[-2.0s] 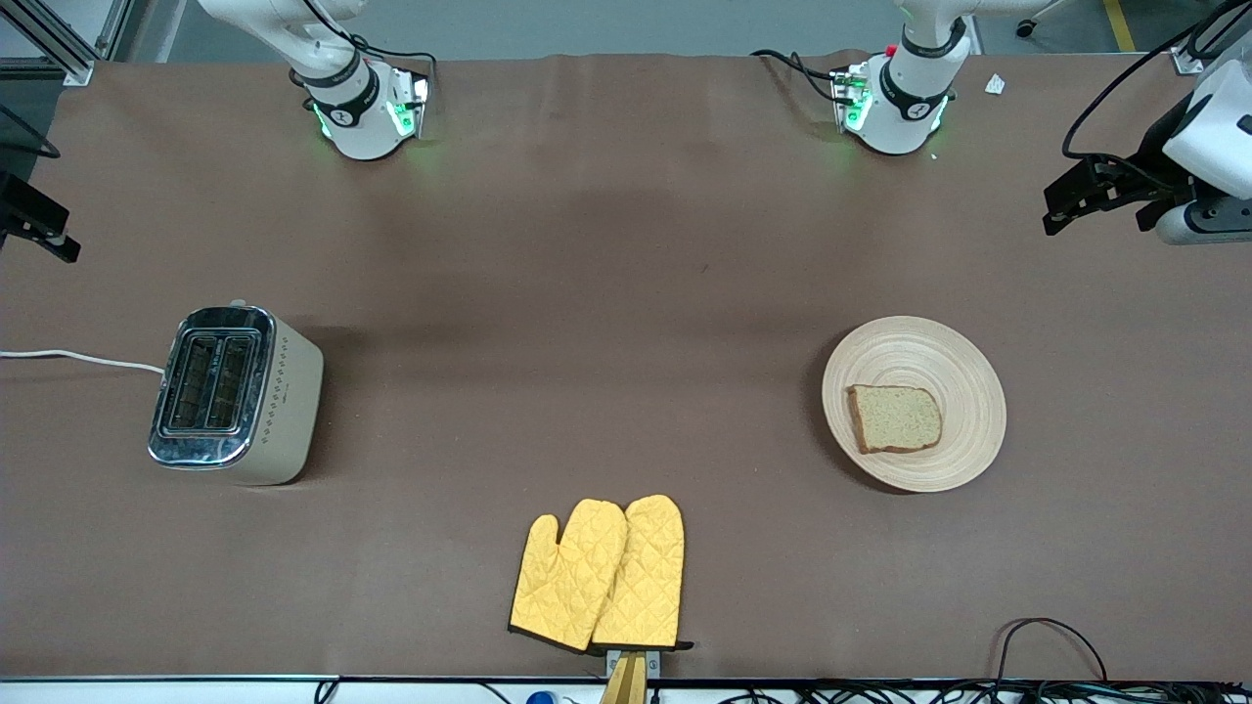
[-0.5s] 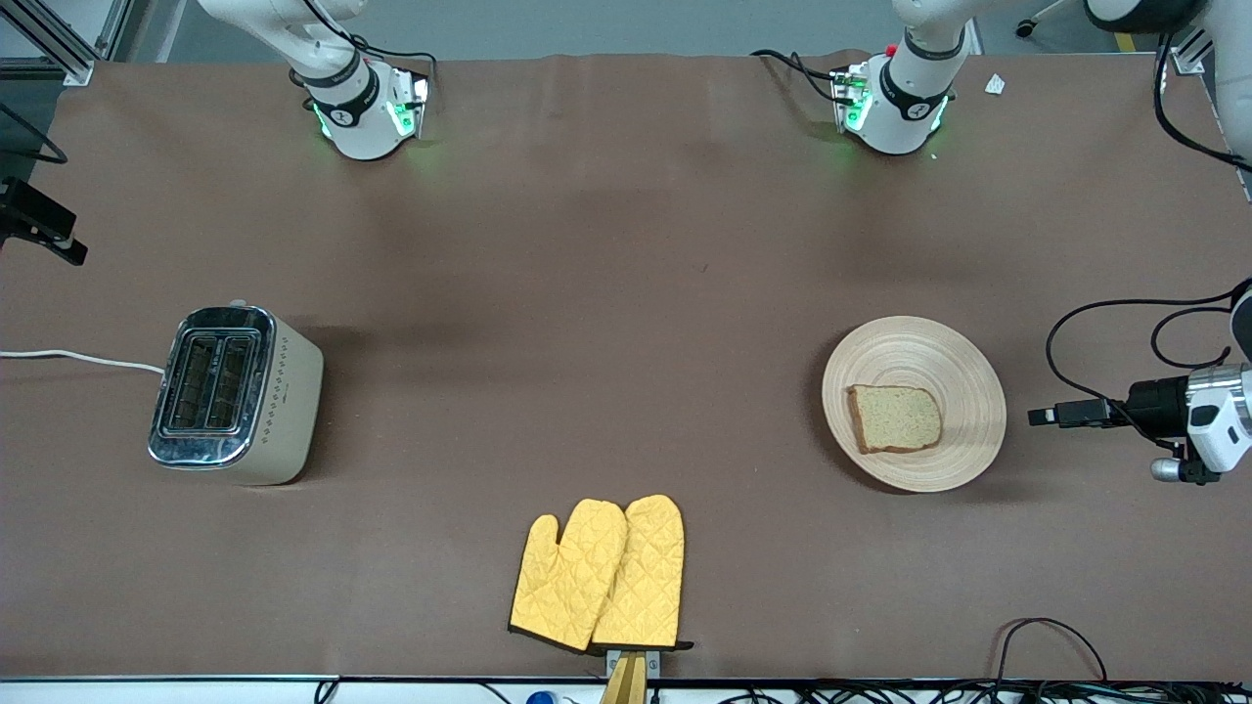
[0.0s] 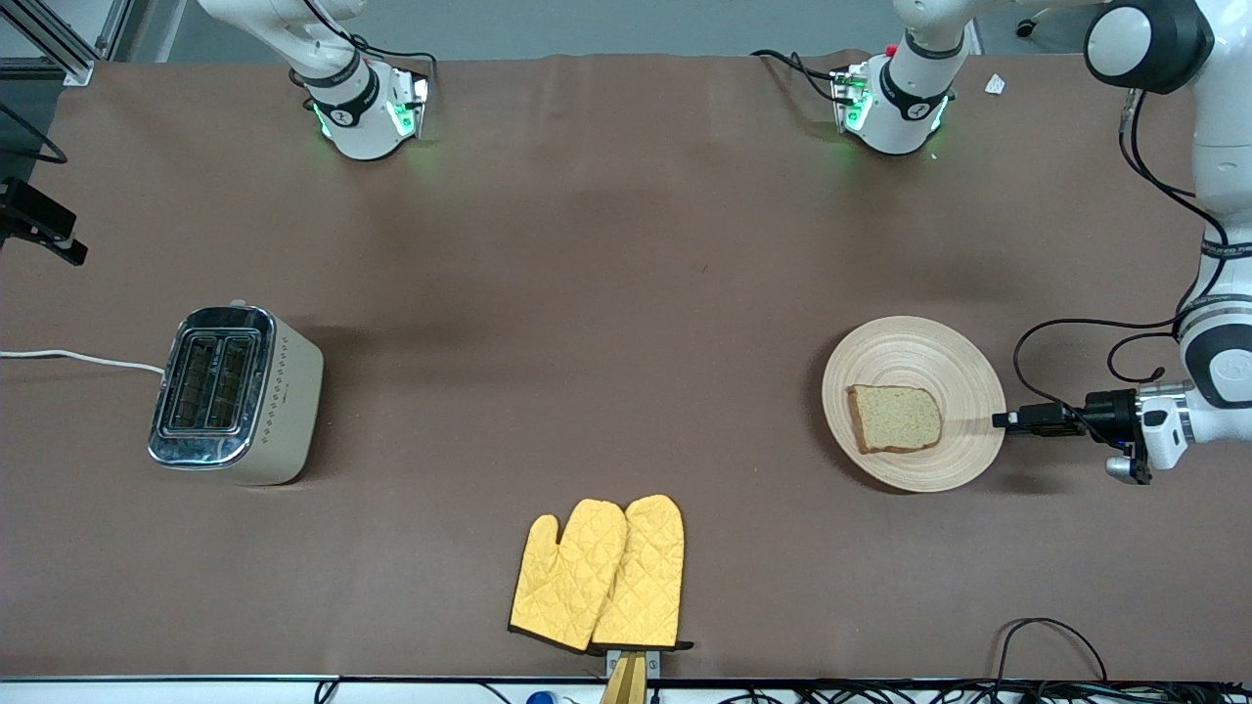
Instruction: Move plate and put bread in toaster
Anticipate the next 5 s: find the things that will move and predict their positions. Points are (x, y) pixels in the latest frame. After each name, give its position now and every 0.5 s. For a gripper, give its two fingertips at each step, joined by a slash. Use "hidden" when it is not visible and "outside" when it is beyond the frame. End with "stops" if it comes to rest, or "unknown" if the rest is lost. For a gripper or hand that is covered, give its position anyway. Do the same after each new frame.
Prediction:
round wooden plate: (914, 403) (908, 403) (861, 399) (786, 392) (672, 399) (614, 395) stops
slice of bread: (894, 418) (888, 421) (840, 418) (764, 411) (650, 418) (594, 411) stops
robot's left gripper: (995, 422)/(1007, 429) (983, 422)/(989, 426) (959, 418)/(961, 420) (869, 414)/(870, 416) (737, 418)/(739, 420) (681, 414)/(687, 417) (736, 457)/(771, 462) (824, 453)/(879, 449) (935, 385)/(1008, 375) (1012, 309)/(1096, 303) (1043, 244)/(1133, 243)
robot's right gripper: outside/(81, 259) outside/(81, 258) outside/(81, 258) outside/(81, 258) outside/(83, 256) (30, 273)/(115, 269) (230, 333)/(298, 331) (431, 384)/(487, 392) (517, 401)/(569, 406) (537, 412)/(577, 414) (546, 411)/(574, 413)

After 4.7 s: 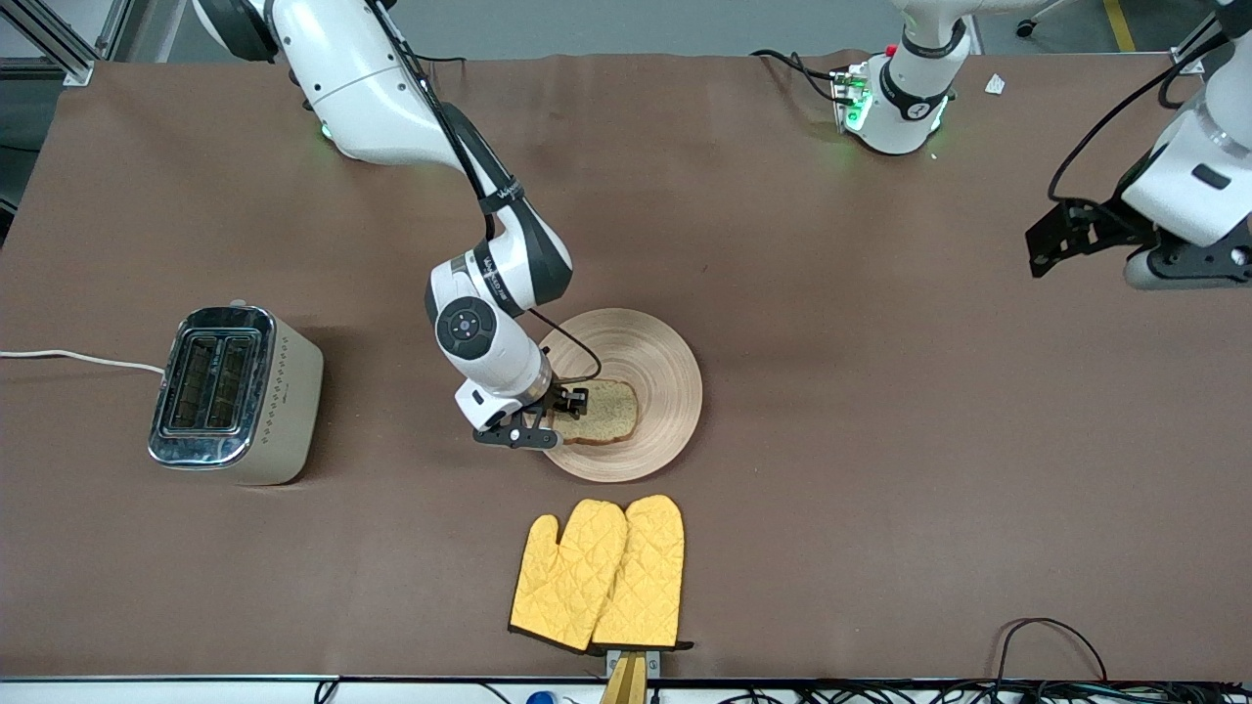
slice of bread: (593, 411) (593, 411) (591, 412) (531, 422) (406, 405) (276, 387) (168, 373) (191, 385) (212, 392) stops
robot's left gripper: (1037, 269)/(1126, 268) (1041, 238)/(1131, 237) (1028, 238)/(1115, 238) stops
robot's right gripper: (544, 412)/(576, 414) (545, 412)/(569, 414) (555, 414)/(556, 414) (505, 412)/(507, 413) (325, 391)/(327, 391) (169, 382)/(171, 381) (115, 372)/(117, 372) (159, 377)/(160, 377) (187, 392)/(203, 392) (157, 383)/(225, 384) (51, 277)/(129, 277)

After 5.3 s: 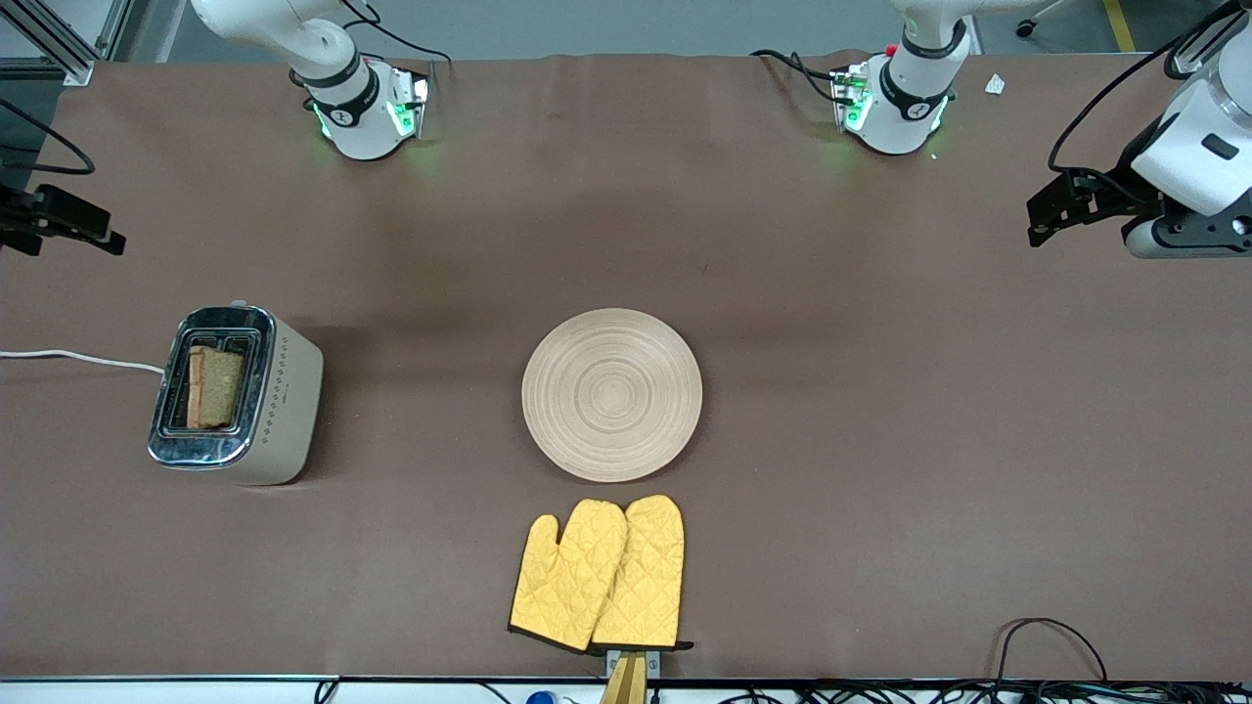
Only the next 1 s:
robot's right gripper: (45, 248)/(122, 248) (95, 249)/(173, 249) (64, 240)/(147, 245)

